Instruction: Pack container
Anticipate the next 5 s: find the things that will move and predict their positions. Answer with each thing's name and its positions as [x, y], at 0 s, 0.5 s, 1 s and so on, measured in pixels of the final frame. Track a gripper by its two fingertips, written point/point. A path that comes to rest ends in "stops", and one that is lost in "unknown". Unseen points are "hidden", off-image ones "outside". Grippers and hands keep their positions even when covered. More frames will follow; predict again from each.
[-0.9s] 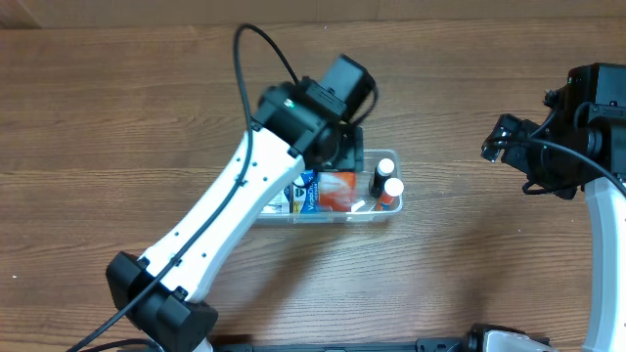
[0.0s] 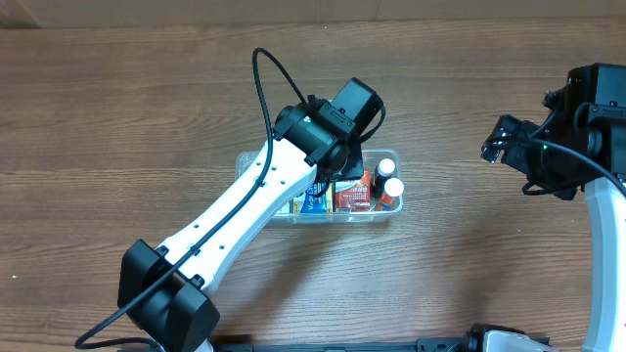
robot's left gripper: [321, 168]/[346, 166] [237, 130]/[274, 125] [126, 113]/[182, 94] [122, 120]/[182, 107] [105, 209]/[169, 192] [115, 260]/[178, 243] stops
robot's right gripper: [485, 159]/[540, 181] [453, 137]/[510, 146] [424, 96]/[478, 97] [433, 109]/[490, 109] [459, 189]/[518, 192] [461, 209]/[521, 212] [473, 220]/[535, 226] [467, 205]/[528, 202] [440, 204]/[494, 198] stops

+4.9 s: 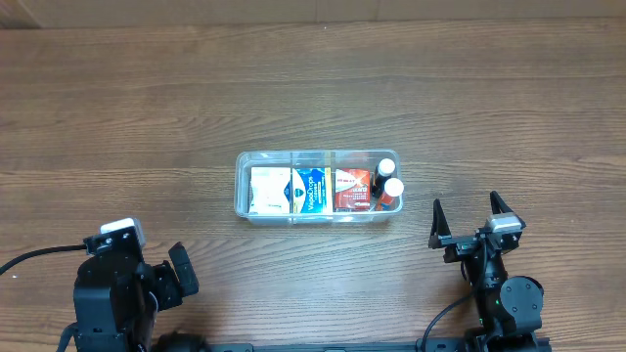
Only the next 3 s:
robot's left gripper: [116, 263]/[178, 247] [115, 263]/[178, 247] [136, 225]/[192, 214] [154, 199]/[208, 195] [165, 208]/[216, 205] stops

